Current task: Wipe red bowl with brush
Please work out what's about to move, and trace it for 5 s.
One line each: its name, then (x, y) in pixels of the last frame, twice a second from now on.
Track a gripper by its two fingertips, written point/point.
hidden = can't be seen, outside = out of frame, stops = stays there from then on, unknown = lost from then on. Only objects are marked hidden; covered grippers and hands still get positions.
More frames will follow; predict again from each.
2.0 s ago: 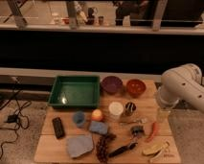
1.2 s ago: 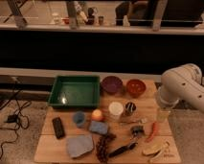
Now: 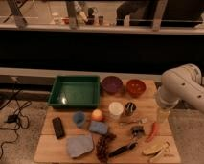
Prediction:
robot's right gripper: (159, 120)/(153, 96) (158, 121)/(152, 98) (156, 126)/(149, 102) (154, 133)/(146, 109) (153, 140)/(143, 115) (153, 147)/(141, 121) (152, 158)/(138, 132) (144, 162)/(128, 139) outside/(124, 144) (135, 162)/(117, 143) (128, 158)/(119, 148)

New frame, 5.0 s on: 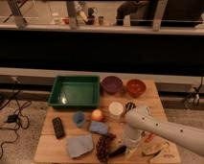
black-handled dish brush: (128, 145) (128, 146) (129, 146) (132, 144) (133, 140) (133, 140) (133, 140) (132, 138) (132, 136) (133, 130) (134, 125)
robot's right gripper: (128, 158)/(119, 148) (125, 153)/(124, 152) (126, 154)/(124, 152) (128, 148)/(126, 147) (128, 146)/(126, 145) (127, 146)/(126, 145) (127, 146)/(126, 145) (128, 146)/(126, 145) (125, 142)/(123, 141) (125, 139)/(123, 138) (125, 133)/(124, 132)

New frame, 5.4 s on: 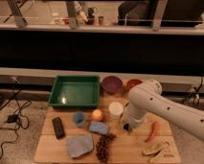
black-handled dish brush: (135, 121) (136, 118) (136, 115) (137, 110) (137, 105) (136, 100) (136, 101) (137, 99) (139, 92) (141, 90) (144, 88)
robot's right gripper: (126, 129)/(125, 128) (127, 126)/(126, 125) (128, 122)/(127, 121) (129, 117)/(128, 116) (128, 111)/(126, 110) (132, 106)/(131, 105) (132, 107)/(131, 106) (133, 102)/(132, 101) (133, 94)/(132, 93) (137, 92)/(136, 91) (139, 90)/(138, 89)

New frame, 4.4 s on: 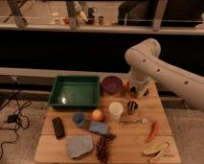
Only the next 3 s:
black-handled dish brush: (141, 90) (144, 88) (145, 88) (144, 88) (142, 86) (139, 85) (137, 85)
robot's right gripper: (136, 93)/(135, 92) (139, 90)/(138, 89) (139, 89)/(138, 88) (139, 89)/(138, 88) (137, 87)/(136, 86) (134, 85)/(133, 84) (133, 86)/(132, 85)

